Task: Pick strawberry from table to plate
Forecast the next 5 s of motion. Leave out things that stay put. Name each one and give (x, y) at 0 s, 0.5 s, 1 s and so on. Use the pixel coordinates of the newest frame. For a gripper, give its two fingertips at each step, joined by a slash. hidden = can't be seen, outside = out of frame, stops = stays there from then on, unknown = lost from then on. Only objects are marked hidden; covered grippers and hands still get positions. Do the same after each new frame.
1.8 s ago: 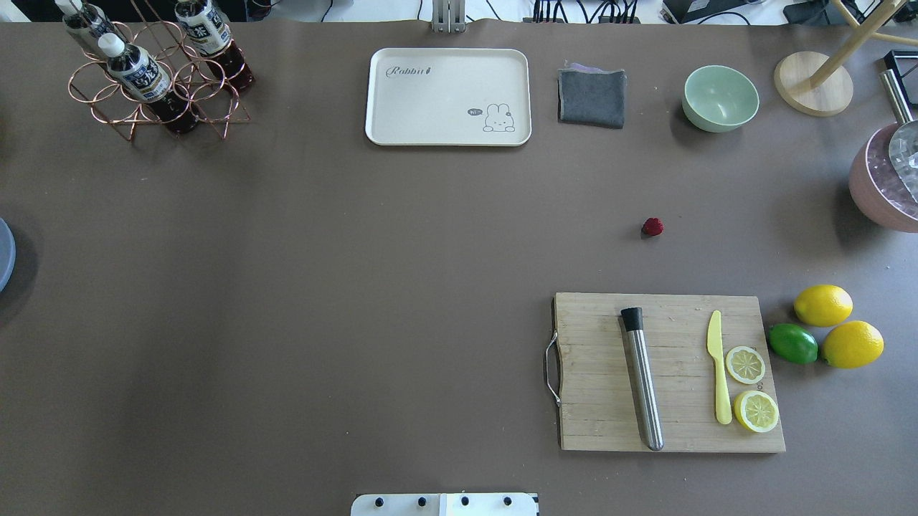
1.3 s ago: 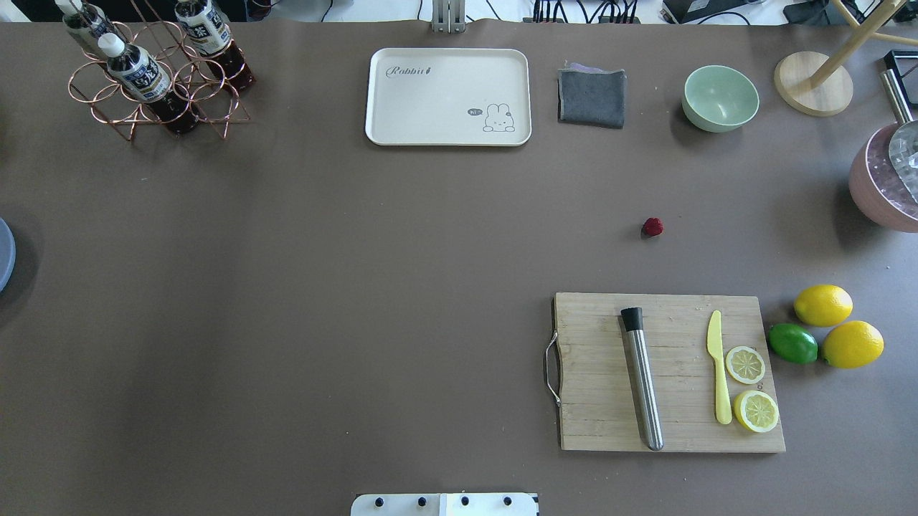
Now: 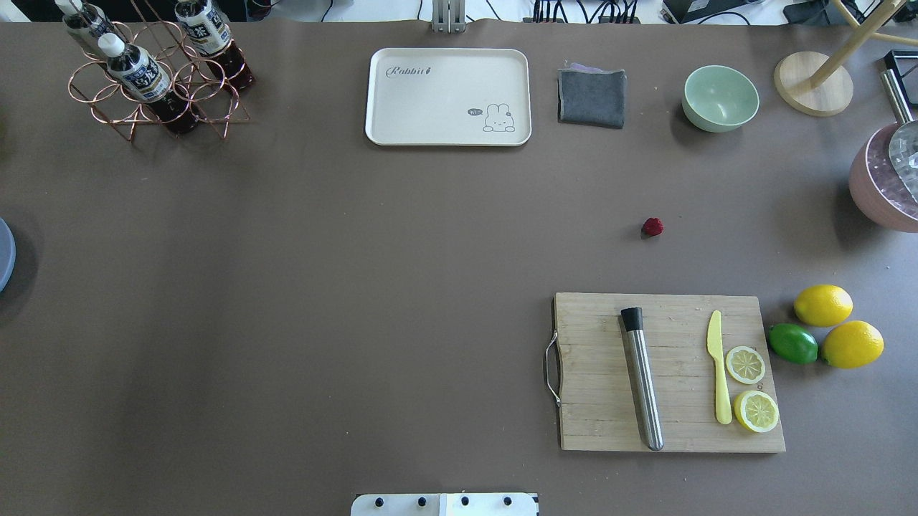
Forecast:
robot's right gripper: outside outside outside outside outside (909, 157)/outside (830, 150)/(884, 152) (818, 147)/(872, 149) (814, 143)/(867, 144) stops

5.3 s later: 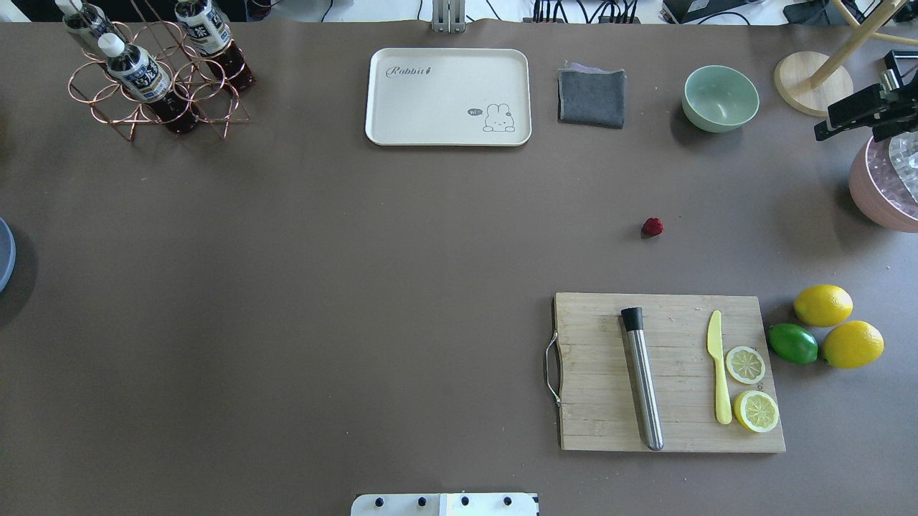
blue plate: (0, 257) (0, 257) (0, 265) (0, 278) (0, 264) (6, 211) (98, 180) (208, 168) (353, 206) (456, 262) (463, 282)
robot's left gripper: outside outside outside outside outside outside (11, 176)/(13, 176) (149, 160)/(152, 160) (283, 193)/(286, 193) (383, 275)/(385, 275) (396, 302)/(398, 301)
robot's right gripper: (818, 135)/(872, 136) (823, 131)/(878, 132) (825, 131)/(881, 132) (836, 124)/(892, 125) (842, 121)/(899, 123) (841, 121)/(898, 123) (841, 121)/(898, 123) (797, 128)/(853, 131) (737, 154)/(792, 156) (717, 169)/(771, 175) (702, 181)/(756, 186)

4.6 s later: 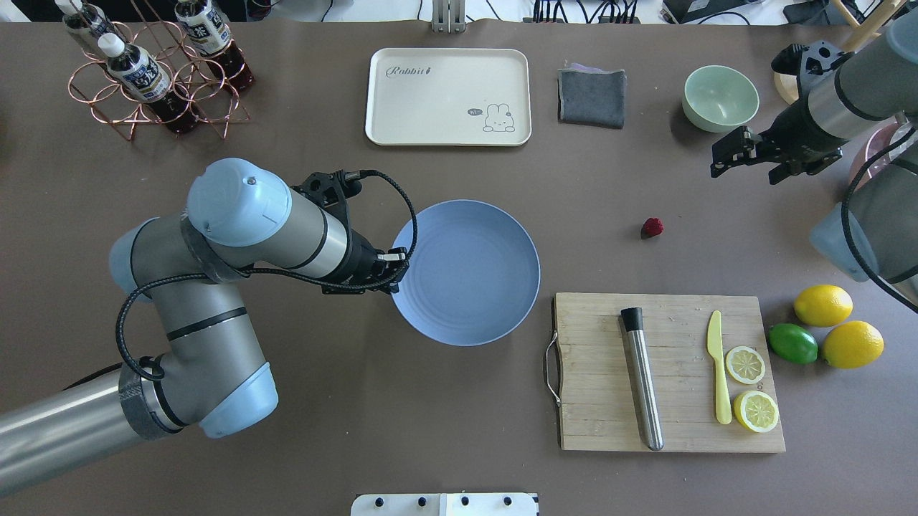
blue plate: (465, 272) (462, 285) stops
red strawberry: (651, 228) (651, 228) (651, 228) (651, 228) (651, 228) (651, 228) (651, 227) (645, 219) (621, 206) (555, 236) (484, 271)
robot's left gripper: (391, 287)/(393, 286) (395, 303)/(397, 302) (392, 305)/(394, 304) (370, 302)/(400, 294) (346, 281)/(397, 266) (339, 271)/(390, 255) (336, 264)/(387, 247) (328, 255)/(378, 237) (273, 215)/(323, 198) (164, 166)/(213, 153) (78, 157)/(128, 147)
robot's right gripper: (713, 173)/(767, 178) (698, 184)/(752, 188) (679, 196)/(732, 198) (662, 196)/(713, 197) (643, 203)/(691, 205) (632, 214)/(681, 216) (634, 219)/(672, 221) (637, 216)/(653, 216) (596, 200)/(613, 201) (501, 244)/(519, 245) (452, 279)/(470, 279)

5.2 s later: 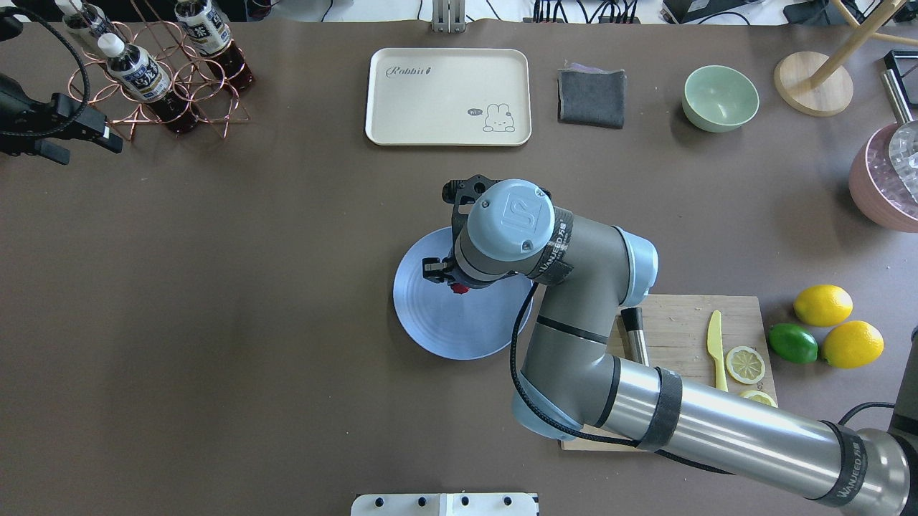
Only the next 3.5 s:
robot's left gripper: (68, 158)/(118, 148) (62, 161)/(111, 150) (61, 161)/(111, 150) (61, 161)/(111, 150) (9, 133)/(61, 131) outside outside outside
robot's right gripper: (450, 279)/(468, 279) (456, 279)/(474, 278) (452, 284)/(476, 283) (438, 263)/(492, 263) (510, 210)/(566, 213) (718, 158)/(774, 151) outside outside

